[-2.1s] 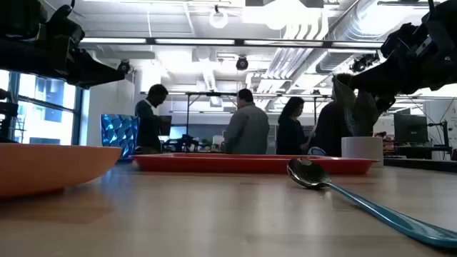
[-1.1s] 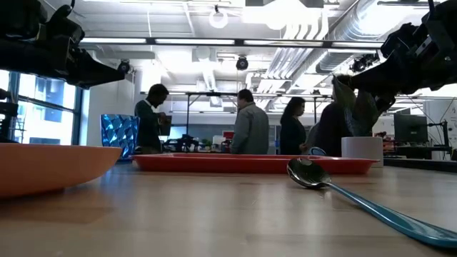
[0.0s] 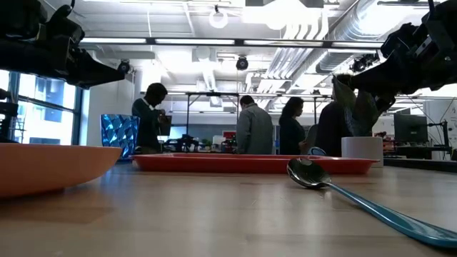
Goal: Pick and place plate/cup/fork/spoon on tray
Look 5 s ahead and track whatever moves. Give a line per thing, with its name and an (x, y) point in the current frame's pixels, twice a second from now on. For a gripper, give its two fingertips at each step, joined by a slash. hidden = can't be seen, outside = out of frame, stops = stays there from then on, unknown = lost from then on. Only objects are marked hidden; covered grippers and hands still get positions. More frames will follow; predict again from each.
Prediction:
robot's left gripper: (125, 77)/(125, 77) (125, 77)/(125, 77) (125, 77)/(125, 77) (125, 76)/(125, 75) (126, 59)/(126, 57) (126, 59)/(126, 57) (125, 45)/(124, 36) (119, 1)/outside (113, 11)/(110, 2) (111, 31)/(105, 22) (107, 62)/(97, 55)

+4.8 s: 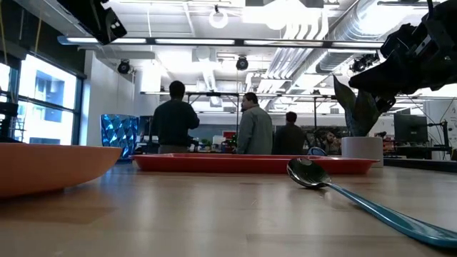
orange plate: (50, 168) (50, 168) (50, 168) (50, 168) (50, 168) (51, 168) (55, 168) (68, 163) (116, 140) (196, 112) (261, 96)
robot's left gripper: (107, 44)/(98, 35) (102, 85)/(92, 79) (93, 116)/(81, 112) (90, 140)/(78, 137) (94, 149)/(81, 146) (89, 168)/(76, 167) (80, 167)/(79, 167) (98, 152)/(98, 152) (165, 119)/(165, 119) (217, 85)/(217, 85) (218, 97)/(218, 97)

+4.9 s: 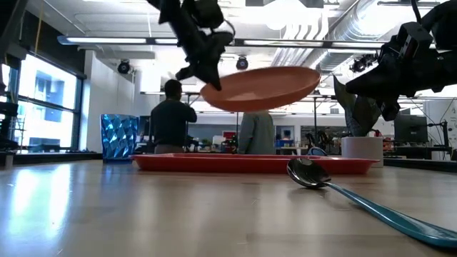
orange plate: (261, 89) (261, 124) (261, 140) (253, 143) (248, 145) (248, 146) (249, 149) (249, 151) (251, 153) stops
robot's left gripper: (219, 91)/(219, 91) (217, 123)/(217, 123) (215, 135)/(215, 135) (204, 137)/(204, 137) (203, 139)/(203, 139) (206, 138)/(206, 138) (204, 147)/(205, 147) (204, 149)/(204, 149) (201, 150)/(205, 149) (206, 144)/(209, 143) (217, 124)/(220, 123)
robot's right gripper: (346, 89)/(345, 91) (346, 89)/(345, 91) (346, 89)/(345, 91) (346, 88)/(346, 91) (346, 88)/(346, 91) (346, 88)/(346, 91) (346, 88)/(346, 91) (346, 89)/(345, 91) (346, 89)/(345, 91) (344, 73)/(344, 76) (347, 19)/(346, 22)

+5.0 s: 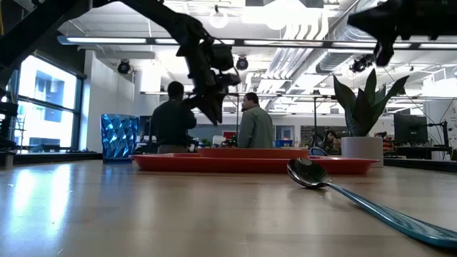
robot's left gripper: (217, 124)/(220, 123) (221, 79)/(223, 76) (211, 38)/(213, 36) (196, 47)/(198, 44) (197, 44)/(199, 40) (198, 38)/(199, 35) stops
robot's right gripper: (347, 19)/(346, 22) outside/(355, 7) outside/(375, 11) (415, 21)/(428, 37) outside outside outside outside outside outside (369, 94)/(369, 94)

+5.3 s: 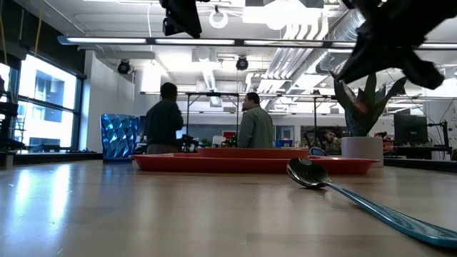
metal fork: (346, 91) (327, 92) (323, 100) (328, 112) (324, 138) (323, 151) (324, 156) (324, 159) (324, 160) hidden hidden
robot's right gripper: (336, 83)/(336, 83) (319, 85)/(319, 85) (320, 82)/(320, 82) (325, 112)/(325, 112) (330, 141)/(330, 141) (329, 157)/(329, 157) (326, 160)/(326, 160) (328, 163)/(328, 163) (327, 163)/(330, 163) (326, 162)/(331, 163) (324, 155)/(329, 155)

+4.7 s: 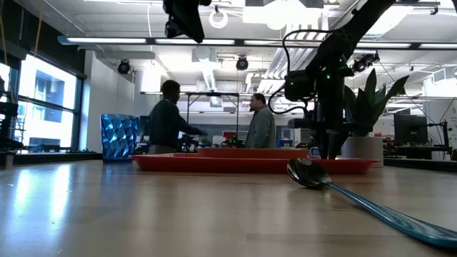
robot's left gripper: (201, 42)/(202, 40) (201, 42)/(202, 40) (201, 43)/(202, 40) (198, 42)/(201, 39) (193, 39)/(196, 35) (188, 37)/(200, 29) (147, 55)/(159, 53) (125, 88)/(135, 90) (127, 107)/(136, 109) (121, 120)/(129, 122) (127, 122)/(128, 122)
robot's right gripper: (325, 162)/(330, 163) (321, 146)/(326, 147) (308, 103)/(312, 105) (307, 73)/(311, 77) (312, 59)/(315, 63) (321, 35)/(323, 39) (328, 34)/(329, 38) (327, 36)/(328, 40) (325, 38)/(327, 42) (325, 41)/(327, 45) (324, 43)/(327, 46)

